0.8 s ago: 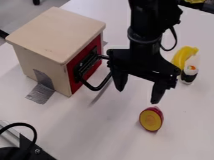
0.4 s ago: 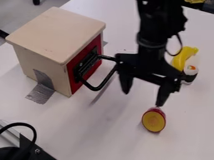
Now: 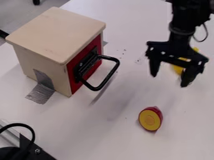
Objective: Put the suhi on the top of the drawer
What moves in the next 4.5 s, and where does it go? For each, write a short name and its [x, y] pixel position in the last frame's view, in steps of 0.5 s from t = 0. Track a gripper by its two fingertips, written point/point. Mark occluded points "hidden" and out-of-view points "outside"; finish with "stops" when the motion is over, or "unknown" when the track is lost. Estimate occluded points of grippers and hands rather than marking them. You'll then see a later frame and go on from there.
sushi roll: [189, 74] [190, 74] [194, 74] [199, 70] [185, 43] [149, 24] [113, 30] [77, 35] [55, 38] [55, 38]
black gripper: [154, 77]/[183, 87] [173, 78]/[200, 83] [185, 79]/[208, 84] [187, 75]/[206, 82] [175, 51]/[190, 55] [139, 34]/[155, 37] [102, 39]/[120, 42] [65, 44]/[84, 47] [41, 36]/[63, 39] [37, 10]/[61, 12]

